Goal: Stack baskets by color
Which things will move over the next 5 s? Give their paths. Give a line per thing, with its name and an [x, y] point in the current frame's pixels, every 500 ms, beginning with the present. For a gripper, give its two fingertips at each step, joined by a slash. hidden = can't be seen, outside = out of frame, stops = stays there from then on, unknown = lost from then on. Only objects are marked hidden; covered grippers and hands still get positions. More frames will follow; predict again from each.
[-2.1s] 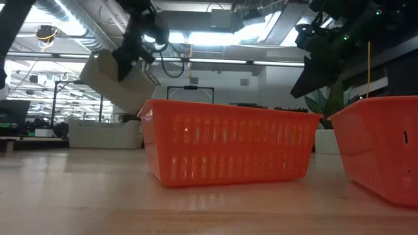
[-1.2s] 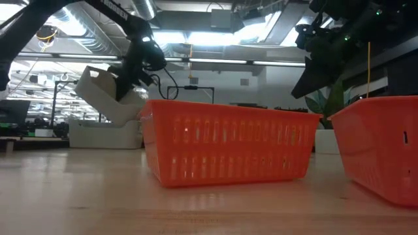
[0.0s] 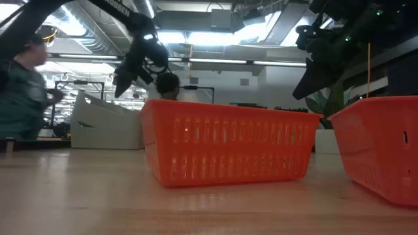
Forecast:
gray plastic bin: [110, 116] [110, 116] [110, 116] [112, 120] [116, 125] [118, 129] stops
gray plastic bin: [108, 134] [108, 134] [108, 134] [111, 134] [115, 134] stops
robot's left gripper: [117, 95]/[116, 96] [102, 85]/[103, 86] [89, 75]/[90, 77] [75, 87]/[76, 88] [86, 106]/[86, 107] [99, 92]/[99, 92] [127, 84]/[127, 84] [124, 82]/[124, 82] [98, 73]/[98, 74] [96, 55]/[96, 56] [121, 61]/[122, 61]
robot's right gripper: [294, 97]/[296, 98] [294, 97]/[296, 99] [294, 97]/[296, 99] [295, 97]/[297, 99] [295, 97]/[297, 100] [295, 97]/[297, 100] [264, 69]/[266, 76] [240, 89]/[241, 94] [228, 117]/[233, 116] [172, 125]/[178, 126] [196, 95]/[199, 97]

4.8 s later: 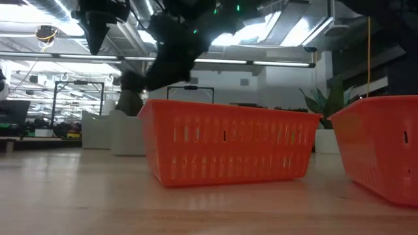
orange slotted basket: [405, 150] [405, 150] [405, 150] [405, 150] [411, 150] [414, 149] [414, 149] [417, 137] [336, 109] [255, 81] [206, 72]
robot's left gripper: [97, 54]/[97, 54] [126, 83]/[127, 83] [131, 91]/[132, 90] [134, 90]/[135, 89] [135, 90]/[136, 89] [137, 89]/[138, 88] [137, 89]/[138, 88] [141, 88]/[142, 87] [141, 87]/[142, 87] [141, 88]/[141, 87] [127, 92]/[127, 92]
robot's right gripper: [146, 84]/[149, 90] [263, 94]/[263, 93] [308, 77]/[303, 88] [395, 72]/[383, 85] [417, 112]/[404, 118] outside outside outside [287, 23]/[287, 23] [241, 36]/[241, 36] [208, 93]/[208, 93]

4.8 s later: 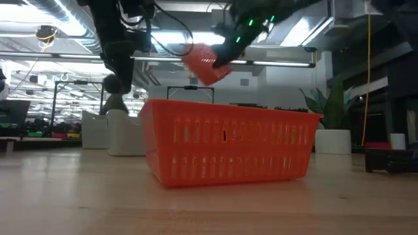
orange slotted basket: [206, 64] [204, 85] [202, 106] [202, 108] hidden hidden hidden hidden hidden hidden hidden
robot's left gripper: [129, 91]/[130, 91] [126, 92]/[126, 92] [126, 92]/[126, 92] [126, 92]/[126, 92] [126, 92]/[126, 92] [132, 90]/[132, 90] [131, 90]/[132, 90] [131, 90]/[132, 90] [131, 90]/[132, 90] [137, 89]/[138, 89] [142, 111]/[143, 111]
robot's right gripper: [213, 66]/[213, 66] [208, 102]/[208, 102] [210, 111]/[210, 111] [212, 115]/[212, 115] [207, 111]/[207, 110] [205, 119]/[206, 116] [199, 117]/[200, 115] [207, 126]/[207, 127] [204, 136]/[204, 135] [218, 135]/[218, 137] [261, 123]/[260, 127]

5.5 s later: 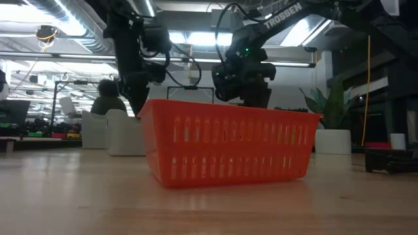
gray plastic bin: [154, 134] [148, 127] [124, 95] [123, 71] [122, 91] [122, 103] [124, 110] [123, 111] [123, 111] [123, 113] [123, 121]
robot's left gripper: [139, 118]/[140, 118] [138, 143]/[138, 143] [120, 90]/[120, 90] [120, 70]/[120, 70] [121, 98]/[121, 98] [126, 112]/[126, 112] [132, 114]/[131, 114] [132, 105]/[131, 105] [103, 72]/[101, 73] [95, 94]/[93, 94] [104, 93]/[104, 94]
robot's right gripper: [260, 123]/[259, 128] [254, 124]/[253, 129] [250, 125]/[249, 129] [248, 125]/[247, 129] [246, 126]/[245, 130] [243, 126]/[242, 130] [241, 126]/[240, 130] [239, 127]/[238, 130] [236, 127]/[235, 130] stops

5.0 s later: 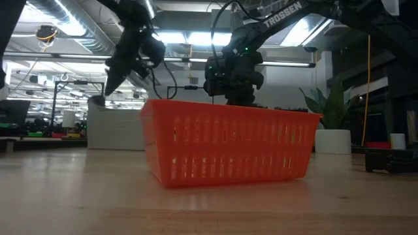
robot's left gripper: [104, 93]/[104, 94] [117, 110]/[116, 109] [123, 128]/[122, 128] [121, 128]/[120, 128] [127, 112]/[127, 112] [120, 79]/[120, 79] [79, 68]/[79, 68] [67, 80]/[67, 80] [107, 64]/[107, 63] [106, 76]/[106, 76] [97, 67]/[97, 67]
robot's right gripper: [236, 127]/[234, 130] [236, 127]/[234, 130] [236, 127]/[234, 130] [236, 127]/[234, 130] [238, 127]/[236, 130] [272, 120]/[271, 125] [299, 92]/[295, 99] [308, 71]/[301, 80] [262, 69]/[256, 77] [218, 40]/[215, 49] [216, 89]/[212, 93]

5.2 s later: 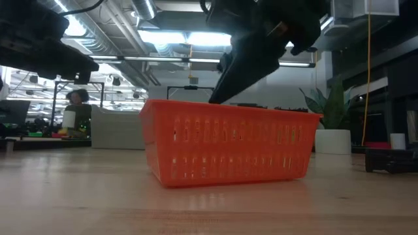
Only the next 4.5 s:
orange slotted basket: [229, 143] [223, 134] [216, 130] [220, 143] [203, 141] [199, 103] [200, 91] [201, 98] [203, 112] [204, 126]
robot's right gripper: [217, 100]/[213, 103] [226, 128]/[222, 129] [219, 120]/[215, 122] [232, 136]/[229, 137] [229, 141]/[228, 141] [208, 79]/[208, 79] [211, 86]/[211, 86] [215, 96]/[215, 96] [216, 111]/[216, 111] [217, 114]/[217, 113]

